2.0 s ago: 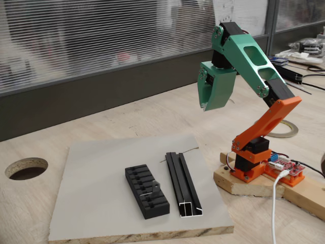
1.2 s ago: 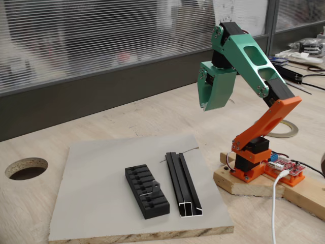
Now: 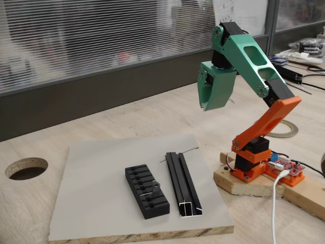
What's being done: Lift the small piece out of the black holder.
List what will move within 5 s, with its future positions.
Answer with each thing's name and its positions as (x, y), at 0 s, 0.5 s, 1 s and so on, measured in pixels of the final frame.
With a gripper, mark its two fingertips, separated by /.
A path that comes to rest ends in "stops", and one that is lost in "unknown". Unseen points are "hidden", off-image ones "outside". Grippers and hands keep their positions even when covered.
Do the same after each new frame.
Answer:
gripper: (221, 112)/(221, 112) (221, 112)/(221, 112) (214, 116)/(214, 116) (204, 128)/(204, 128) (201, 138)/(201, 138) (202, 147)/(202, 147) (177, 168)/(177, 168) (175, 173)/(175, 173) (173, 163)/(173, 163) (173, 164)/(173, 175) (173, 164)/(173, 177)

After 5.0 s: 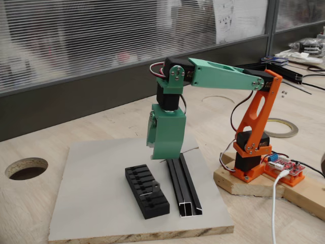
gripper: (173, 164)/(173, 177) (168, 178)/(174, 192) (177, 186)/(183, 201) (173, 186)/(175, 201) (174, 188)/(177, 202) (177, 191)/(181, 205) (179, 193)/(183, 209) (173, 198)/(176, 213) (171, 198)/(175, 214) (174, 199)/(178, 215) (175, 200)/(179, 216)

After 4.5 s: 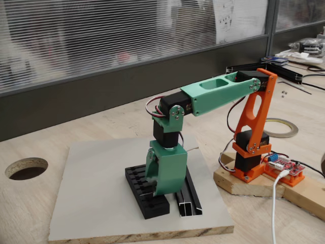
small metal corner bracket: (151, 191) (151, 191) (151, 191) (151, 191) (152, 192) (152, 192) (152, 193) (152, 193) (152, 193) (152, 193) (146, 179)
gripper: (174, 199)/(178, 215) (175, 200)/(179, 216) (175, 200)/(179, 215) (175, 200)/(178, 208) (175, 200)/(178, 208) (175, 200)/(178, 208) (174, 197)/(174, 200) (173, 195)/(173, 198) (173, 195)/(173, 196) (173, 195)/(173, 195) (167, 184)/(167, 184)

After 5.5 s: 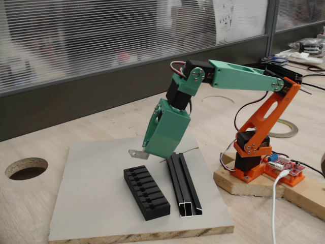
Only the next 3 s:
small metal corner bracket: (142, 152) (142, 144) (143, 125) (141, 98) (142, 94) stops
gripper: (160, 161)/(160, 161) (159, 154)/(159, 154) (159, 138)/(159, 139) (155, 116)/(155, 116) (156, 112)/(156, 112) stops

